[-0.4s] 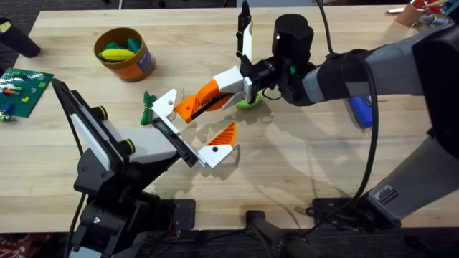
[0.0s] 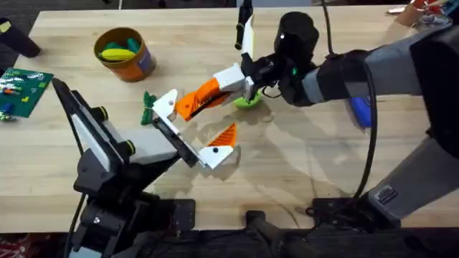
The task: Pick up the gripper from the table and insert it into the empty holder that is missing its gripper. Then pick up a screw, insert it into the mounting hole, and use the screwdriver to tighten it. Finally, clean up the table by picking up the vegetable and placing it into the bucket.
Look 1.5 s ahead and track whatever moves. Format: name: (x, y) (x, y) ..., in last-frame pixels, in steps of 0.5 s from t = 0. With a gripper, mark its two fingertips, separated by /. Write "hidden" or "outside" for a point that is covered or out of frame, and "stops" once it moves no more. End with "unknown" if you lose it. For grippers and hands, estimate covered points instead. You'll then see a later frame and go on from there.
left gripper: (235, 123)/(176, 91) (238, 127)/(181, 92) (239, 130)/(212, 100) (242, 135)/(216, 103)
right gripper: (189, 110)/(192, 115) (190, 110)/(193, 115) (178, 114)/(182, 118) (175, 110)/(181, 122)

